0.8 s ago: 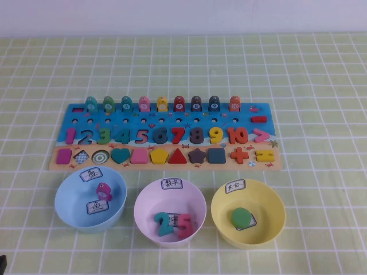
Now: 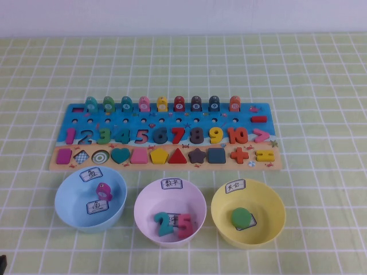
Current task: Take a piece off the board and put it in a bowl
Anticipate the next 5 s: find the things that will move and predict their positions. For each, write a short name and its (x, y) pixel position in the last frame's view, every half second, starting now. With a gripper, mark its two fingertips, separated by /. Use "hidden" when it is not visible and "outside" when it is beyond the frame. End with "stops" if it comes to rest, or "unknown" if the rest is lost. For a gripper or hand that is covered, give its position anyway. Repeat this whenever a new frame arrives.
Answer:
yellow equals-sign piece: (265, 155) (265, 155) (265, 155) (265, 155) (265, 155) (265, 155) (265, 155) (266, 155) (259, 134) (252, 114) (254, 147)
robot's right gripper: outside outside (351, 172)/(351, 172) (319, 155)/(319, 155) (289, 144)/(289, 144) (258, 144)/(278, 136) (255, 158)/(276, 151) (258, 157)/(273, 152) (255, 144)/(269, 140) (243, 113)/(258, 109) (263, 191)/(278, 181)

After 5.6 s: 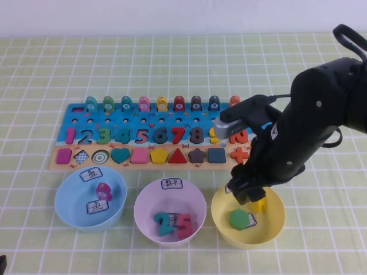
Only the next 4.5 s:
yellow equals-sign piece: (259, 203) (260, 210) stops
robot's right gripper: (240, 197)/(263, 183) (265, 148)/(266, 148) (353, 176)/(353, 176) outside outside outside outside stops

